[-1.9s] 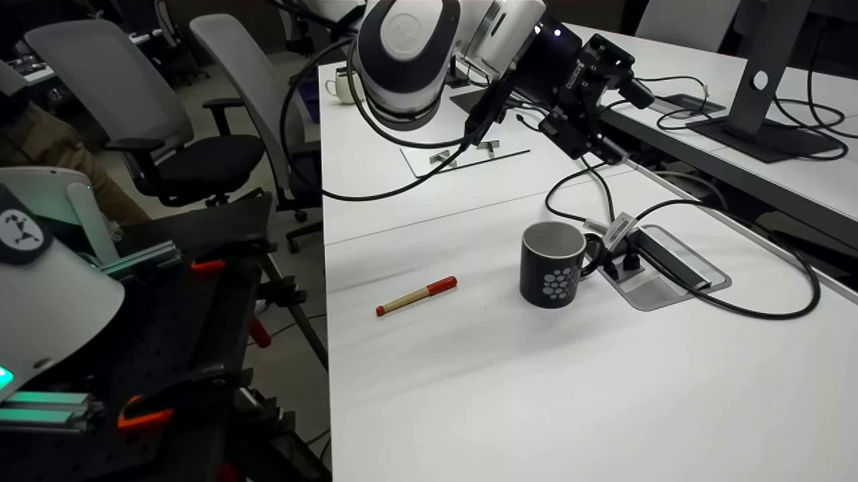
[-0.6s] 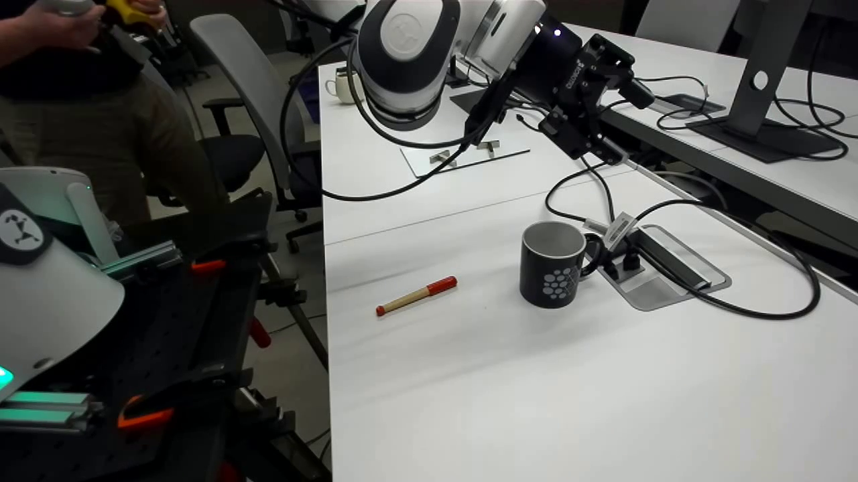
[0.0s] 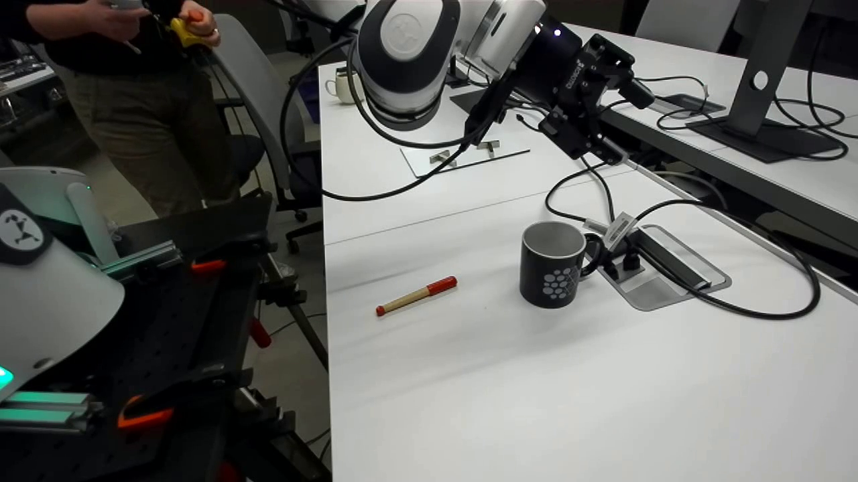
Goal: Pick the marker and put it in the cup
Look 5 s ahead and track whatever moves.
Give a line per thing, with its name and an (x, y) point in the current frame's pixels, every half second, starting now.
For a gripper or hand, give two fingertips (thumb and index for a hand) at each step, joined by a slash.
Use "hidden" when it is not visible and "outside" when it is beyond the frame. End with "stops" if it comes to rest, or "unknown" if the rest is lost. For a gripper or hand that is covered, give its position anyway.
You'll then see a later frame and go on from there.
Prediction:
hand on the left: (147, 12)/(135, 35) (123, 7)/(121, 21) (98, 2)/(107, 8) (88, 0)/(104, 7) (129, 8)/(120, 19) (101, 10)/(106, 23) (100, 9)/(109, 22) (130, 8)/(127, 20) (160, 7)/(145, 19) (155, 14)/(152, 30) (145, 23)/(156, 42)
hand on the right: (186, 13)/(209, 36) (186, 22)/(210, 43) (186, 31)/(210, 50) stops
gripper: (624, 158)/(647, 105) (624, 164)/(646, 114) (625, 168)/(634, 129) (575, 174)/(566, 150) (549, 194)/(539, 170) (528, 201)/(510, 184) (470, 265)/(452, 244) (431, 304)/(415, 278) (433, 291)/(416, 268) (461, 255)/(442, 234) (462, 262)/(447, 235)

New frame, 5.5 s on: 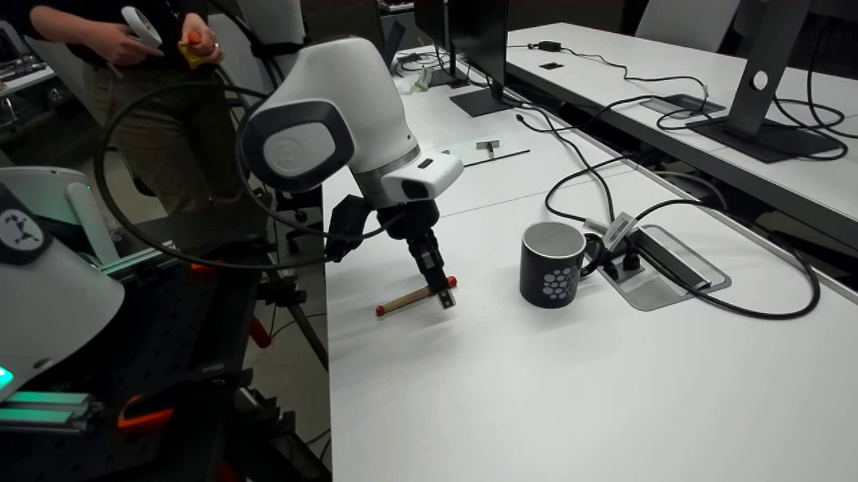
tan marker with red cap: (417, 296) (417, 296) (417, 296) (418, 296) (421, 296) (436, 276) (437, 273) (437, 273) (437, 273) (436, 275) (439, 283)
hand on the left: (135, 31)/(161, 54) (135, 32)/(162, 55) (135, 33)/(163, 57) (136, 32)/(163, 55) (133, 23)/(160, 44) (130, 7)/(148, 17) (127, 7)/(146, 20) (129, 23)/(156, 50) stops
gripper: (451, 304)/(438, 273) (446, 312)/(428, 283) (447, 307)/(425, 278) (445, 308)/(427, 279) (447, 302)/(439, 289) (477, 270)/(476, 270) (480, 266)/(479, 266) (480, 266)/(479, 266) (480, 266)/(479, 266) (480, 267)/(479, 266) (486, 274)/(472, 256)

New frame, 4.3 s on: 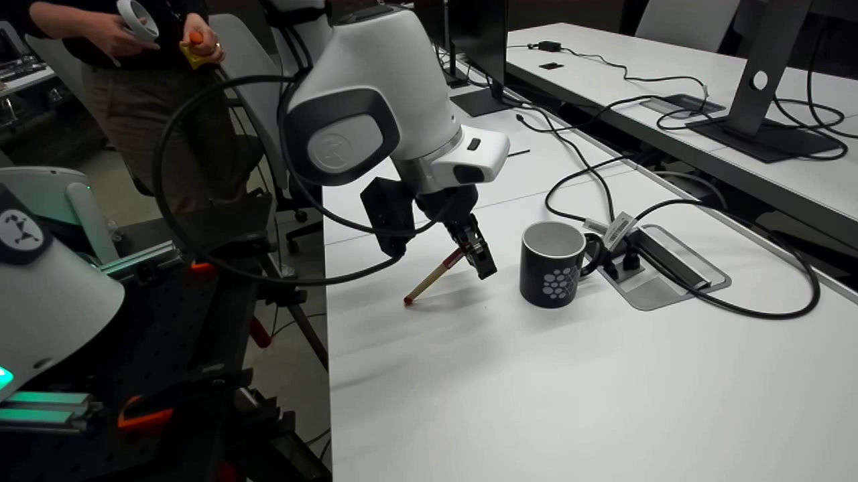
tan marker with red cap: (437, 273) (436, 278) (444, 289) stops
hand on the left: (129, 21)/(158, 47) (130, 21)/(161, 48) (130, 21)/(162, 48) (128, 23)/(160, 50) (126, 24)/(158, 52) (126, 24)/(158, 52) (129, 27)/(160, 54) (134, 32)/(164, 58) (139, 38)/(166, 64) (140, 50)/(165, 76) (141, 53)/(164, 79)
gripper: (480, 266)/(479, 266) (483, 271)/(475, 261) (488, 276)/(469, 251) (489, 278)/(464, 246) (485, 279)/(461, 247) (485, 279)/(461, 247) (485, 279)/(461, 247) (480, 283)/(456, 251) (477, 289)/(454, 256) (483, 292)/(460, 259) (477, 307)/(456, 273)

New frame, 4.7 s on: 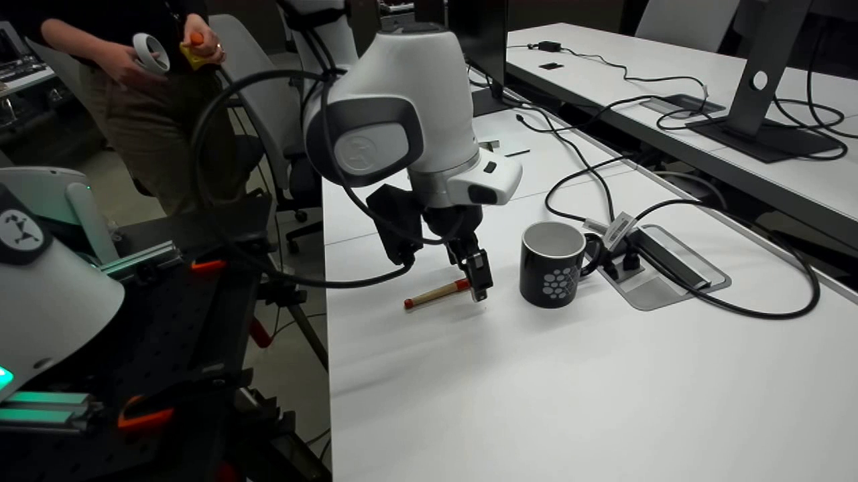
tan marker with red cap: (445, 291) (446, 292) (446, 293) (444, 291) (440, 289) (451, 287) (463, 284) (465, 278) (466, 285) (469, 305) (469, 305)
hand on the left: (141, 54)/(165, 80) (141, 52)/(164, 78) (141, 51)/(164, 77) (140, 49)/(163, 74) (140, 46)/(162, 71) (134, 25)/(157, 48) (129, 5)/(151, 24) (127, 4)/(149, 19) (128, 6)/(151, 24) (128, 11)/(156, 35) (127, 15)/(156, 42)
gripper: (481, 297)/(459, 263) (477, 308)/(457, 275) (477, 302)/(466, 285) (471, 298)/(469, 295) (470, 298)/(470, 298) (480, 301)/(480, 301) (500, 287)/(500, 287) (510, 273)/(510, 272) (514, 268)/(514, 268) (510, 267)/(510, 267) (503, 273)/(497, 265)

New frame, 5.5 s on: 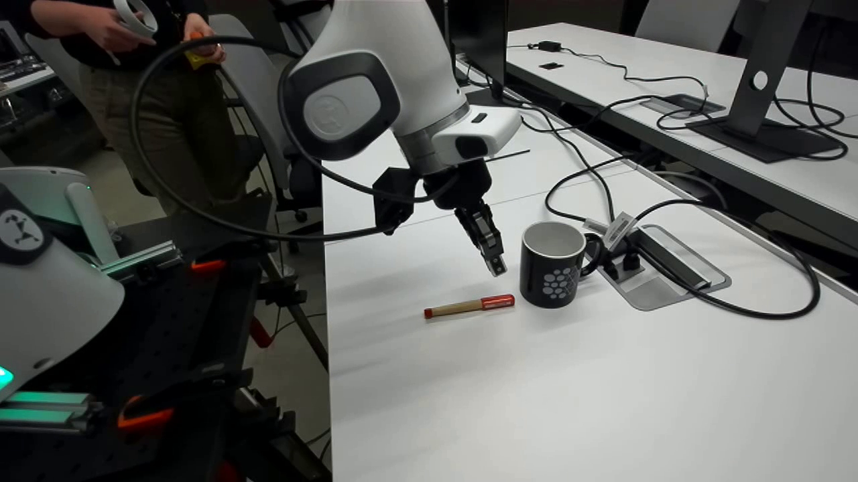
hand on the left: (125, 16)/(154, 43) (123, 20)/(153, 47) (126, 33)/(147, 59) (129, 47)/(141, 73) (134, 53)/(148, 78) (141, 58)/(155, 82) (144, 62)/(159, 86) (146, 65)/(161, 89) (147, 68)/(163, 92) (152, 73)/(169, 98) (153, 76)/(174, 104)
gripper: (503, 274)/(497, 265) (505, 281)/(490, 260) (505, 283)/(484, 253) (497, 296)/(476, 265) (494, 307)/(474, 273) (494, 306)/(474, 273) (495, 307)/(475, 273) (497, 301)/(479, 266) (495, 304)/(479, 268) (497, 308)/(481, 271) (502, 314)/(484, 277)

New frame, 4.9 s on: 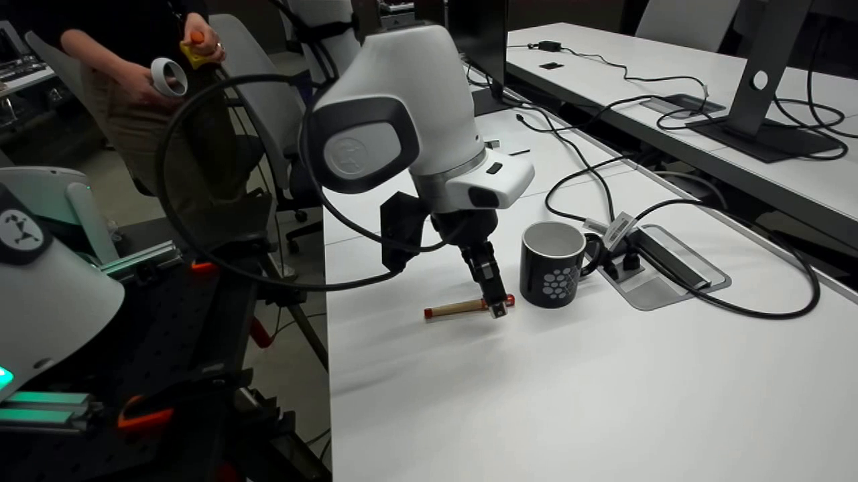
tan marker with red cap: (469, 305) (469, 305) (469, 305) (469, 305) (472, 306) (483, 307) (498, 292) (514, 255) (528, 205) (533, 164) (542, 169)
hand on the left: (154, 75)/(174, 103) (150, 77)/(172, 106) (151, 79)/(173, 107) (150, 78)/(171, 106) (143, 64)/(169, 91) (133, 44)/(163, 71) (127, 23)/(158, 48) (126, 8)/(156, 29) (136, 11)/(162, 24) (136, 26)/(164, 35) (139, 31)/(169, 44)
gripper: (501, 313)/(483, 276) (504, 317)/(485, 281) (500, 313)/(485, 281) (497, 307)/(490, 292) (497, 306)/(492, 294) (514, 306)/(508, 295) (527, 295)/(522, 284) (547, 249)/(540, 240) (558, 195)/(551, 191) (560, 150)/(556, 146) (567, 155)/(564, 150)

